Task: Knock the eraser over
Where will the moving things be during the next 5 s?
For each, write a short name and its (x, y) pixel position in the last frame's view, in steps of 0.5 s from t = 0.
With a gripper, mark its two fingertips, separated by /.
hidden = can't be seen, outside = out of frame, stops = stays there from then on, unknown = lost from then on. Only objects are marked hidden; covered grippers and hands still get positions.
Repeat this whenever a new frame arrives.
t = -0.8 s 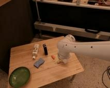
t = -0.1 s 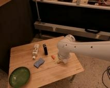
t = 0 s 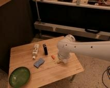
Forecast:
robot's right gripper: (56, 62)/(67, 57) (56, 62)/(67, 57) (56, 62)/(67, 57) (56, 61)/(67, 56) (56, 50)/(66, 46) (59, 37)/(61, 37) (57, 34)/(58, 34) (54, 39)/(55, 39) (51, 43)/(51, 43) (50, 42)/(51, 42) (49, 45)/(50, 45)

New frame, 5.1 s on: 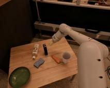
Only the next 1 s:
robot's right gripper: (49, 45)/(50, 45) (49, 45)/(49, 45) (46, 47)/(47, 46)

